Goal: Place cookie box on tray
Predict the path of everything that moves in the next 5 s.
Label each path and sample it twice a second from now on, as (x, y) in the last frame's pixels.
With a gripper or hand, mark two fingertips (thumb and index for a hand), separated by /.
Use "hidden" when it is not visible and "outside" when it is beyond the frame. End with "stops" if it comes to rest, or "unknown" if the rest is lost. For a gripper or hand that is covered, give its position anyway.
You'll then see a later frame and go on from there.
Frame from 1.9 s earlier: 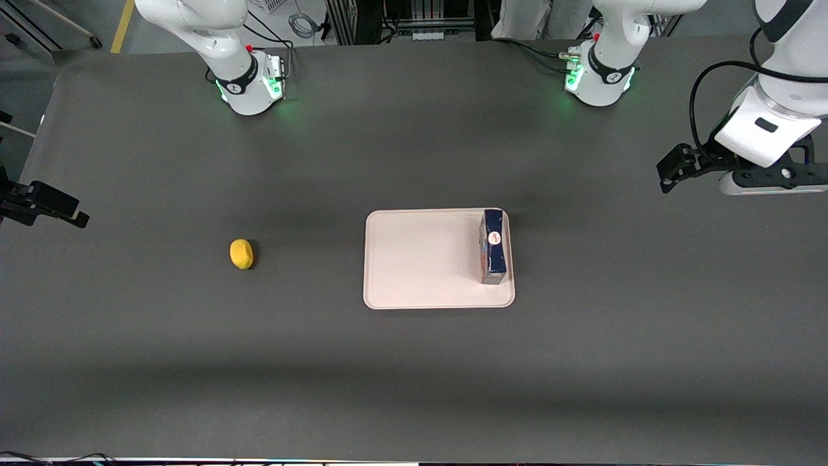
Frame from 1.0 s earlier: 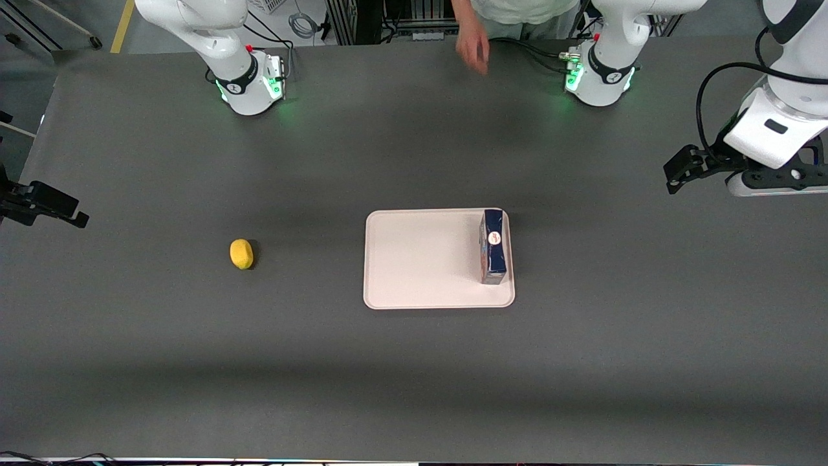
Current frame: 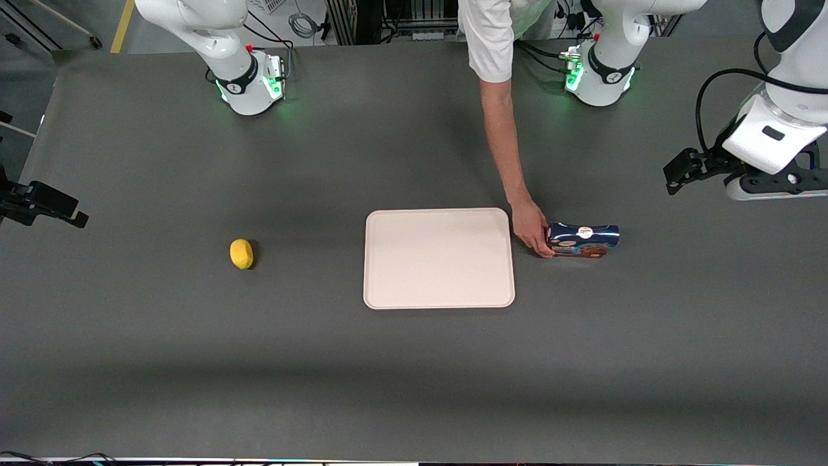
robot gripper: (723, 188)/(783, 185) (747, 188)/(806, 187) (771, 186)/(824, 186) (772, 181)/(827, 181) (769, 180)/(827, 180) (767, 179)/(827, 179) (766, 179)/(825, 179) (748, 172)/(808, 180) (688, 161)/(741, 194) (686, 167)/(721, 215) (651, 171)/(668, 218)
human hand: (550, 237)/(555, 255) (544, 190)/(543, 207) (483, 68)/(481, 79) outside outside outside outside outside outside outside outside

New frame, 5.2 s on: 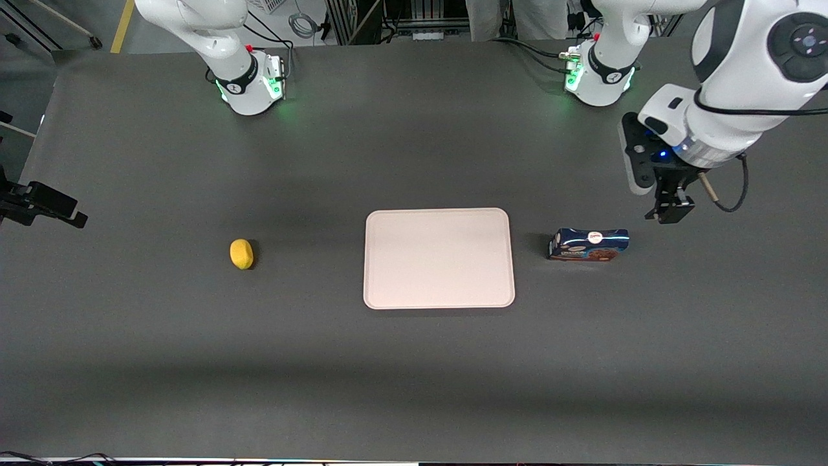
blue cookie box: (589, 245) (589, 245) (589, 245) (589, 245) (589, 245) (589, 245) (589, 245) (591, 247) (610, 253) (633, 243) (655, 226)
robot gripper: (634, 173)/(642, 219) (612, 194)/(619, 233) (593, 209)/(598, 243) (586, 220)/(590, 251) (585, 226)/(589, 255) (585, 230)/(588, 257) (586, 236)/(587, 254) (589, 239)/(590, 254) (608, 243)/(610, 260) (630, 232)/(635, 250) (652, 214)/(659, 235)

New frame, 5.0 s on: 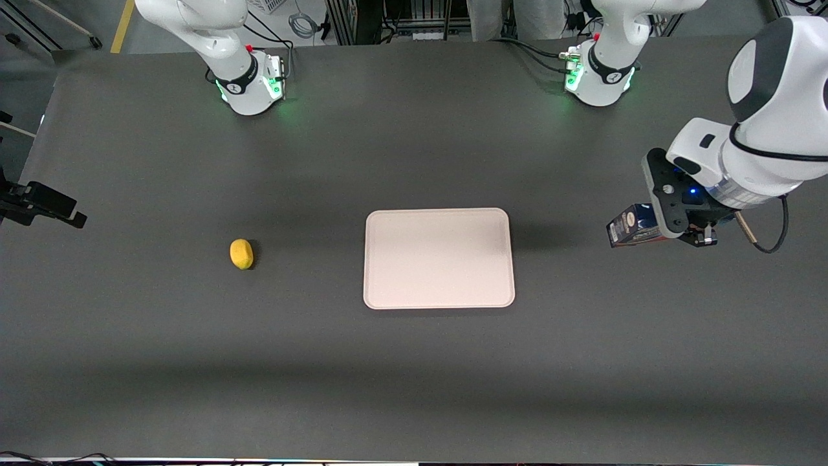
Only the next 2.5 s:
blue cookie box: (657, 224) (601, 223) (528, 210) (499, 215) (489, 230) (488, 238)
robot gripper: (655, 212)/(661, 233) (596, 212)/(610, 228) (520, 206)/(539, 211) (490, 214)/(509, 214) (480, 229)/(499, 228) (479, 238)/(497, 237)

